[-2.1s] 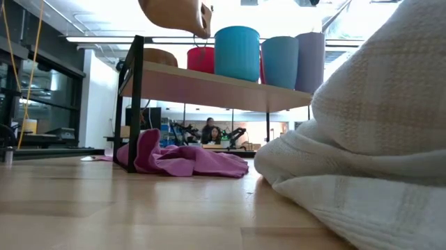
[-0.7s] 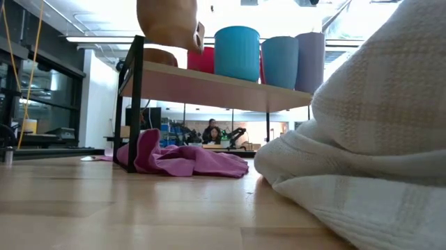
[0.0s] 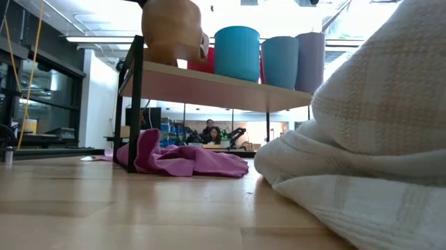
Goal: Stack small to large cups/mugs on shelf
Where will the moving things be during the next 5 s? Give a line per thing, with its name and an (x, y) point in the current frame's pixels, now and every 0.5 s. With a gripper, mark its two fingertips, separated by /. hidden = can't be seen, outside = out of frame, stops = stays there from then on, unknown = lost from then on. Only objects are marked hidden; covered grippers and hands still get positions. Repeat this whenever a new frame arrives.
brown wooden mug: (174, 30) (176, 37) (174, 36) (174, 42) (176, 43) (176, 46) stops
left gripper: (166, 15)/(157, 22) (167, 22)/(159, 29) (166, 22)/(157, 29) (165, 28)/(157, 35) (167, 30)/(158, 36) (168, 33)/(160, 38) (168, 33)/(160, 39) (169, 33)/(160, 39) (169, 33)/(160, 39) (170, 33)/(159, 39) (176, 31)/(157, 37)

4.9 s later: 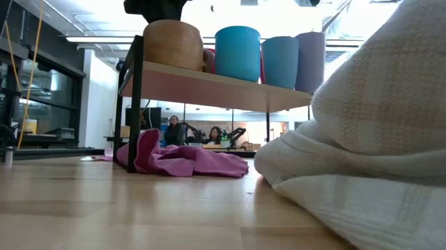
left gripper: (176, 31)/(157, 37) outside outside outside outside outside outside outside (87, 0)/(83, 19) (94, 0)/(88, 36) (104, 20)/(92, 56)

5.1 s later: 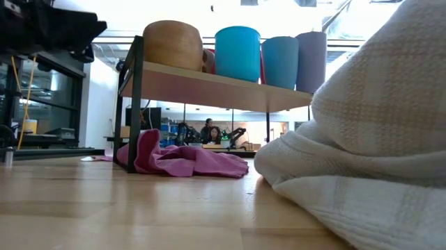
left gripper: (106, 25)/(93, 60) (104, 41)/(93, 70) (107, 57)/(93, 79) stops

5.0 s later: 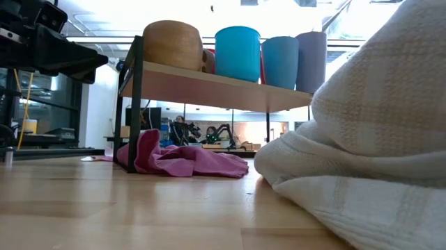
right gripper: outside outside outside (375, 0)/(395, 0) (362, 7)/(391, 6) (346, 34)/(378, 29) (340, 53)/(367, 47) (339, 64)/(364, 58) (340, 72)/(364, 65) stops

